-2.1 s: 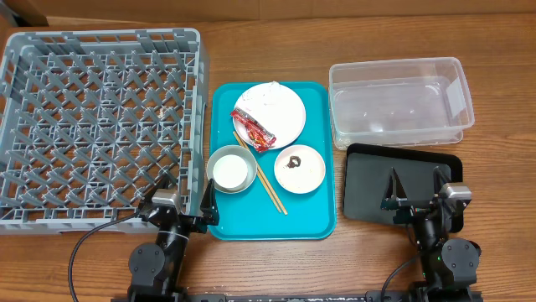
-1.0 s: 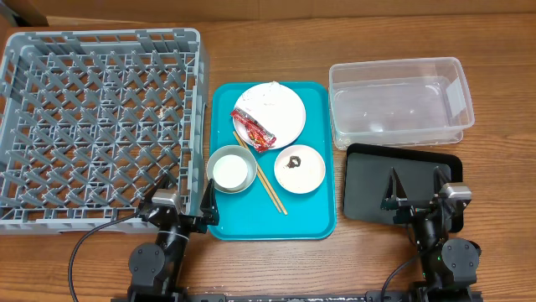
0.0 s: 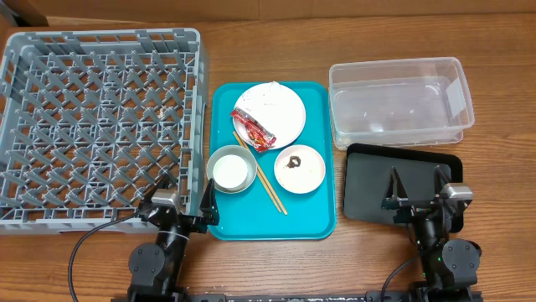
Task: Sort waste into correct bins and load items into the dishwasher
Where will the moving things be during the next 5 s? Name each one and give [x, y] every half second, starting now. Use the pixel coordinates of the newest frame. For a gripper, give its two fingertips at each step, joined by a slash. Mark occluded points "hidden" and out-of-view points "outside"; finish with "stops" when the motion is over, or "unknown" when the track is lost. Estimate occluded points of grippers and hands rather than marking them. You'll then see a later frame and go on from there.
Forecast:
red wrapper: [253, 130] [253, 130] [253, 130] [253, 130] [253, 130] [257, 118] [265, 97] [384, 57] [379, 115] stops
robot's left gripper: [169, 176]/[211, 180] [163, 188]/[206, 188] [159, 198]/[204, 194] [163, 197]/[207, 193] [137, 207]/[179, 188] stops
robot's right gripper: [393, 169]/[435, 169] [398, 169]/[439, 170] [388, 150]/[431, 155] [343, 124]/[381, 120] [268, 117]/[300, 102] [258, 140]/[275, 132] [285, 108]/[285, 108] [375, 89]/[380, 91] [304, 63]/[338, 67] [254, 89]/[284, 86] [266, 96]/[275, 97]

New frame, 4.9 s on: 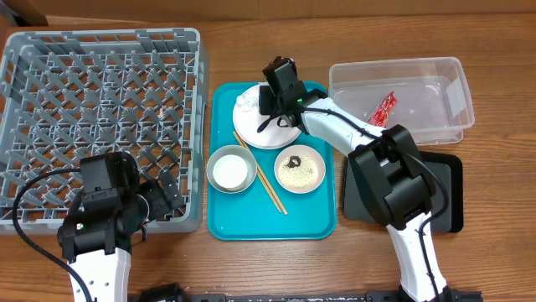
crumpled white napkin: [255, 98] [291, 74] [357, 83] [358, 102] stops
small pink bowl: [300, 169] [300, 169] [300, 169] [300, 169] [301, 168] [305, 165] [309, 162] [347, 153] [376, 163] [384, 172] [388, 167]
white rice: [298, 172] [298, 172] [298, 172] [298, 172] [299, 171] [304, 168] [308, 166] [350, 157] [386, 171] [398, 190] [393, 194]
brown food scrap: [294, 162] [294, 162] [294, 162] [294, 162] hidden hidden hidden hidden [376, 156] hidden [400, 194]
robot's right gripper: [263, 96]/[278, 97] [291, 89]/[291, 89] [368, 89]/[392, 98] [367, 109]/[397, 116] [274, 170]/[295, 163] [271, 184]/[281, 181] [282, 175]/[282, 175] [331, 140]/[331, 140] [367, 147]/[367, 147] [389, 158]/[389, 158] [399, 151]/[399, 152]

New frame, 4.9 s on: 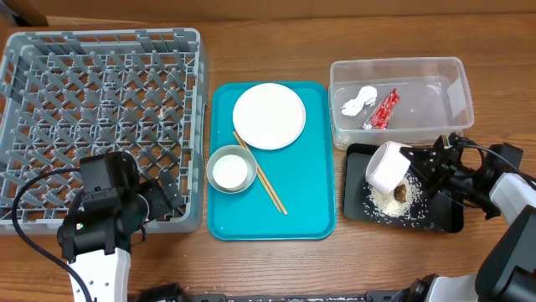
small pink bowl: [388, 167] [387, 169] [381, 165] [366, 142] [332, 132] [298, 122] [271, 114] stops
white cup: [230, 171] [230, 171] [230, 171] [230, 171] [230, 171] [230, 171] [230, 171] [230, 171] [246, 158] [275, 130] [287, 119]
robot's left gripper: [134, 209]/[175, 188] [135, 209]/[175, 188] [134, 208]/[175, 188] [134, 208]/[174, 187] [134, 208]/[174, 187] [134, 208]/[174, 188] [134, 209]/[174, 188] [134, 209]/[174, 188] [134, 209]/[174, 188] [175, 164]/[211, 159] [258, 127]/[280, 153]
robot's right gripper: [399, 152]/[399, 152] [400, 150]/[400, 151] [389, 151]/[389, 151] [356, 134]/[356, 134] [284, 114]/[284, 114] [263, 130]/[274, 124] [251, 137]/[270, 131] [240, 175]/[255, 170] [255, 166]/[255, 166] [325, 110]/[326, 110] [306, 127]/[306, 127]

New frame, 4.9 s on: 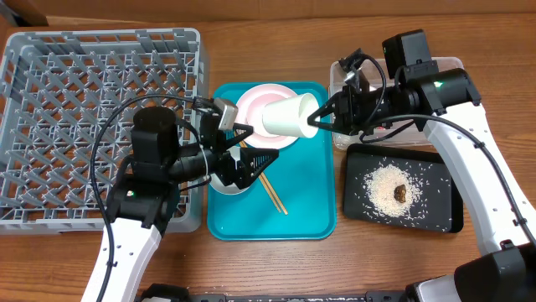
white cup: [291, 116] [271, 133] [265, 139] [233, 138] [164, 151] [122, 165] [127, 170] stops
grey bowl: [231, 170] [231, 170] [231, 170] [231, 170] [231, 170] [231, 170] [231, 170] [231, 170] [231, 169] [219, 151] [177, 116]
robot's left gripper: [254, 130]/[277, 152] [265, 125]/[283, 155] [274, 132]/[283, 154] [243, 142]/[258, 148] [116, 165]/[137, 154] [114, 184]/[135, 171] [102, 155]/[141, 134] [208, 144]/[249, 148] [251, 186]/[260, 188] [252, 156]/[252, 156] [183, 111]/[183, 111]
robot's right gripper: [309, 123]/[310, 123] [290, 140]/[291, 140] [283, 146]/[284, 146] [312, 141]/[333, 146] [388, 136]/[417, 146] [389, 139]/[418, 148] [389, 142]/[419, 151] stops

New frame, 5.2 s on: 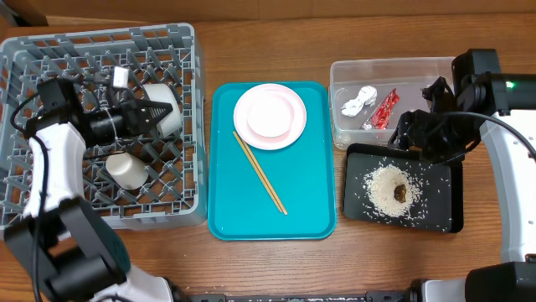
small pink bowl: [271, 113] [271, 113] [271, 113] [271, 113] [271, 113] [271, 113] [268, 116] [245, 87] [181, 60] [164, 71] [147, 89]
grey bowl: [162, 110] [143, 116] [147, 130] [140, 133] stops
robot's left gripper: [172, 106]/[172, 106] [138, 117]/[137, 112] [124, 123]/[131, 110] [166, 161]/[202, 147] [256, 102]/[294, 117] [273, 134]/[296, 145] [280, 137]/[280, 137] [269, 98]/[269, 98] [188, 59]/[188, 59] [159, 68]/[159, 68] [117, 85]/[117, 73]

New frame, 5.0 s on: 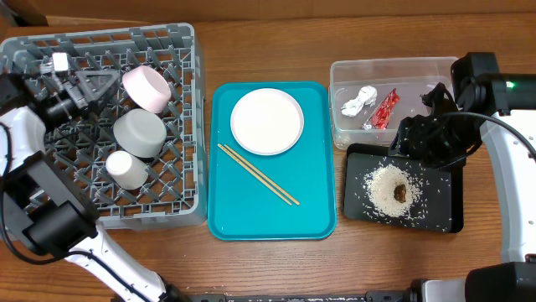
pale pink plate: [267, 122] [267, 122] [267, 122] [251, 107] [224, 81] [197, 56] [183, 59] [180, 76] [187, 75] stops
pair of wooden chopsticks: [258, 174] [258, 174] [258, 174] [262, 185] [268, 202] [274, 219] [276, 226] stops
robot's left gripper: [117, 85]/[117, 73] [132, 74]/[155, 63] [252, 114]/[290, 125] [277, 146]/[290, 152] [285, 133]/[285, 133] [227, 48]/[227, 48] [186, 42]/[186, 42] [167, 59]/[171, 44] [193, 78]/[227, 80] [265, 147]/[297, 176] [266, 200]/[288, 230]
robot's right gripper: [390, 153]/[420, 163] [395, 154]/[428, 165] [401, 152]/[438, 164] [401, 152]/[439, 165] [401, 153]/[439, 165] [402, 154]/[440, 166] [402, 155]/[440, 167] [402, 155]/[440, 167] [402, 156]/[440, 168] [413, 157]/[453, 172] [418, 158]/[459, 174]

